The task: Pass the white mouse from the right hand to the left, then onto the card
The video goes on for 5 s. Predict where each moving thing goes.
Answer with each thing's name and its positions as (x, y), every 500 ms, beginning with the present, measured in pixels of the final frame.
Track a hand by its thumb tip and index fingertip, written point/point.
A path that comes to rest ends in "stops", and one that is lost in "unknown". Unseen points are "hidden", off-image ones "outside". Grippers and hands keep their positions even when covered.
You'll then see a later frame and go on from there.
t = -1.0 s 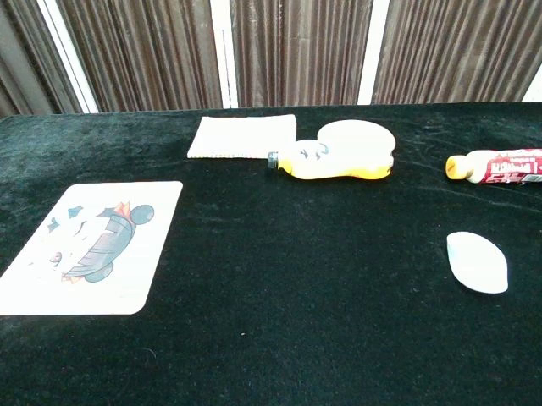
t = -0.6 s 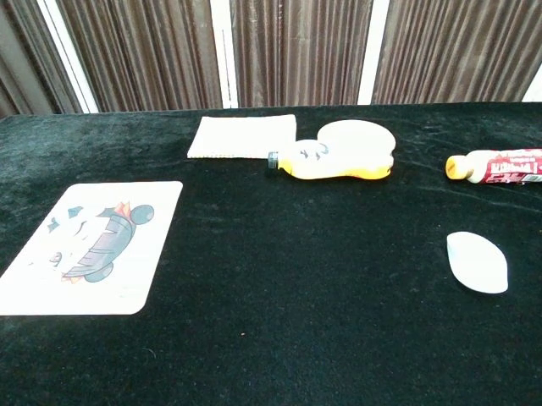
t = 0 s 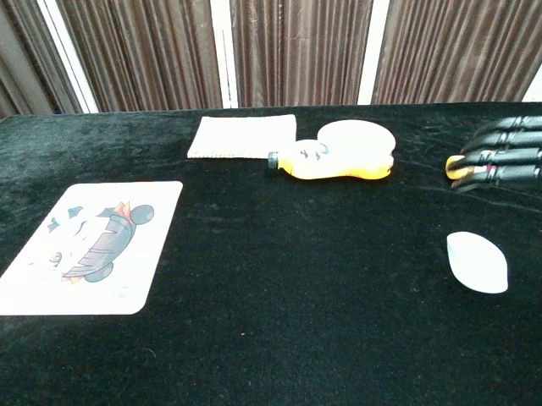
white computer mouse: (478, 263) (478, 263) (478, 263) (460, 263) (438, 244) (300, 232) (280, 266) (291, 269) stops
left robot hand: outside outside outside outside outside outside outside outside (0, 222)/(48, 118) (68, 236)/(157, 152) (198, 256)/(299, 209)
right robot hand: (540, 237)/(452, 187) (540, 282)/(433, 250) (513, 277)/(408, 249) (487, 277)/(431, 264) (467, 259)/(411, 247) (326, 233)/(269, 243) (309, 263)/(234, 276) (376, 229)/(283, 222) (495, 144)/(427, 89) outside outside

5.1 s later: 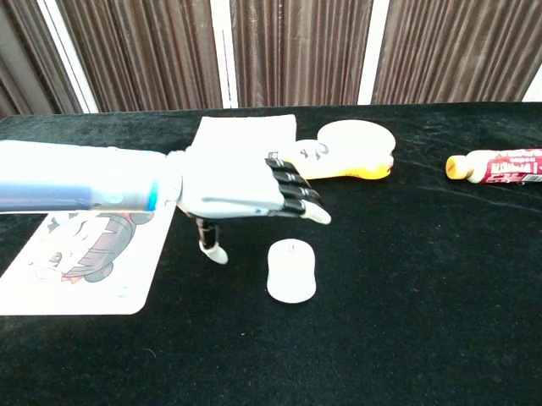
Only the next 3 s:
white computer mouse: (291, 271) (291, 271) (290, 264) (176, 237) (69, 234) (70, 249) (72, 251)
left robot hand: (224, 260)/(328, 221) (262, 287)/(346, 271) (265, 281)/(318, 270) (149, 249)/(201, 241) (42, 242)/(94, 236) (40, 254)/(101, 250) (34, 244)/(130, 242)

